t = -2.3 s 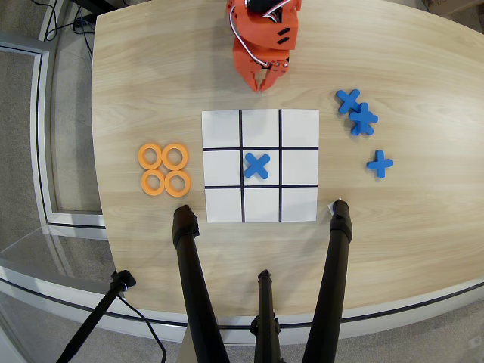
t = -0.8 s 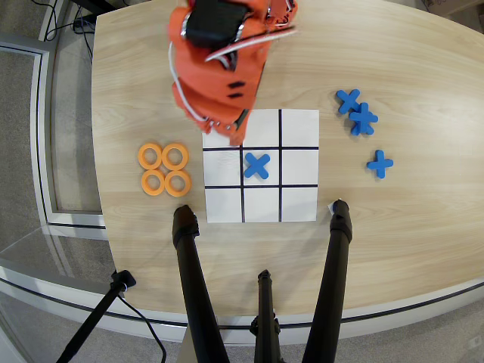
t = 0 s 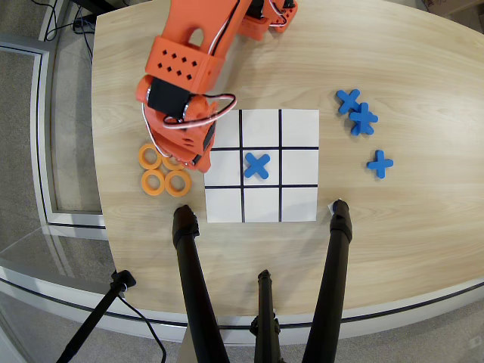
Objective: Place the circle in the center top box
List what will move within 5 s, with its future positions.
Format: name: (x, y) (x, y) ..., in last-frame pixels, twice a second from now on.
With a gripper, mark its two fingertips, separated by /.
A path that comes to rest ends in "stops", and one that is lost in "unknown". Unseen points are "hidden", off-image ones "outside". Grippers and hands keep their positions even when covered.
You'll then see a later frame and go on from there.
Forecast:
orange ring: (175, 157) (175, 157) (175, 157) (175, 157) hidden hidden hidden hidden hidden hidden (264, 198)
gripper: (186, 151)/(205, 165) (181, 157)/(199, 171) (181, 152)/(198, 165) (183, 149)/(201, 162) (182, 143)/(199, 155) (187, 128)/(202, 140) (190, 123)/(193, 125) (207, 109)/(209, 111) (223, 147)/(226, 149) (264, 189)/(268, 190) (275, 198)/(277, 199)

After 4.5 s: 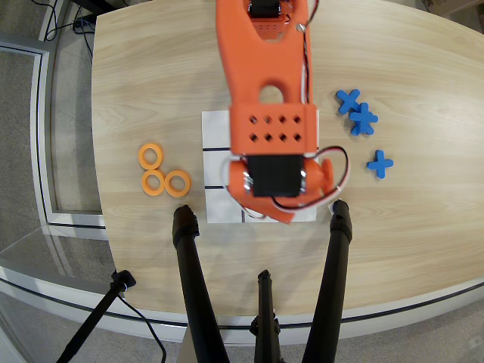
gripper: (264, 189)/(268, 190) (275, 198)/(277, 199) (269, 201)/(272, 202) (272, 205)/(275, 206) (262, 215)/(273, 221) (261, 170)/(276, 175) (263, 99)/(276, 97) (261, 88)/(261, 88) (226, 78)/(226, 78) (189, 28)/(189, 28) (189, 18)/(189, 18)

